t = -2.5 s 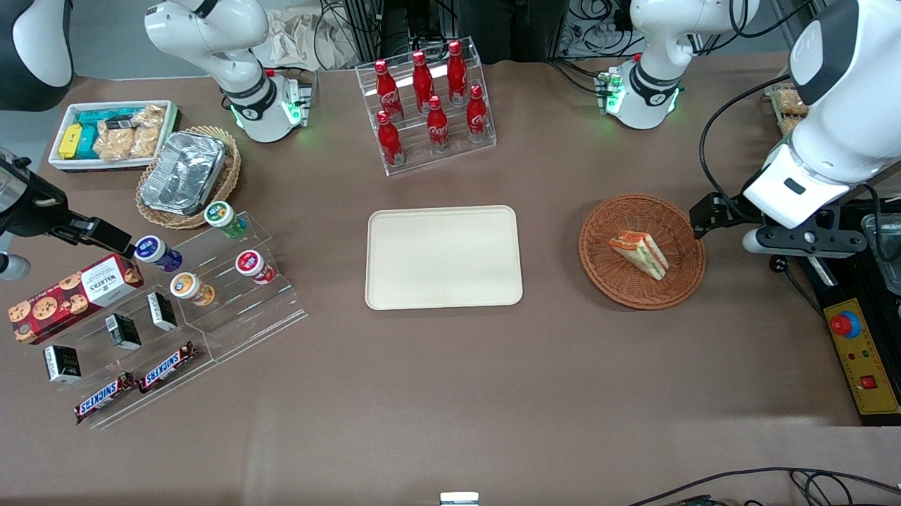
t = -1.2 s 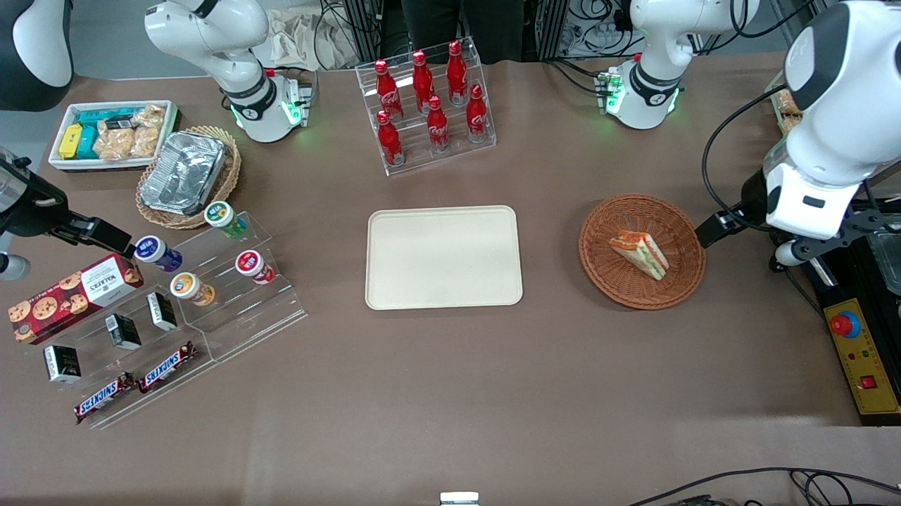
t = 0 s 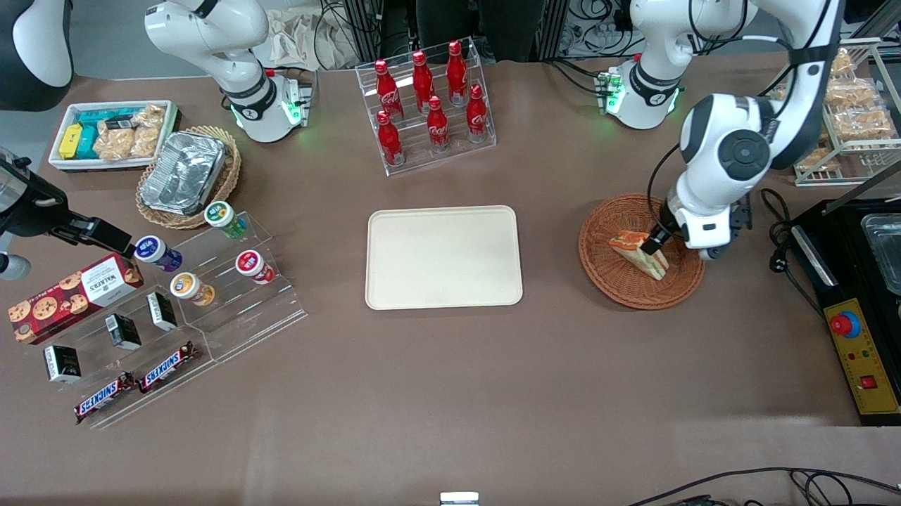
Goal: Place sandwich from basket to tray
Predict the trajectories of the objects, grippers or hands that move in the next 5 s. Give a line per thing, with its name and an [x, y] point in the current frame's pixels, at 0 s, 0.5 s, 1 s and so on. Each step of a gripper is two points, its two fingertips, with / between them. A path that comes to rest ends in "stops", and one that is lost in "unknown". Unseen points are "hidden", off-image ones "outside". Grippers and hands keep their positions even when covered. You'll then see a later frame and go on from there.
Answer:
gripper: [649, 248]/[671, 218] [638, 252]/[658, 224] [640, 251]/[660, 223] [655, 248]/[679, 215] [652, 252]/[677, 219] [635, 263]/[660, 233] [631, 262]/[654, 233] [630, 264]/[653, 237] [636, 263]/[651, 244] [642, 262]/[649, 253] [655, 255]/[662, 250]

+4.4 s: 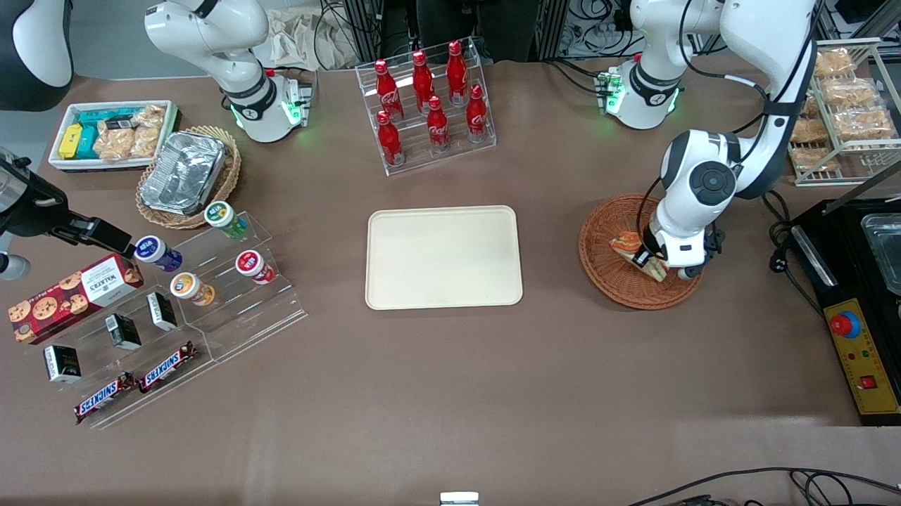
wrapped triangular sandwich: [641, 254] [657, 256] [619, 250] [547, 235] [515, 244] [508, 248] stops
gripper: [641, 261]/[648, 251] [656, 256]/[662, 250] [615, 241]/[624, 238] [534, 215]/[544, 215] [508, 232]/[516, 233] [500, 239]/[508, 241] [498, 246]/[506, 247] [491, 251]/[516, 254] [518, 253]/[562, 249] [592, 253]/[642, 248] [685, 227]/[740, 228]

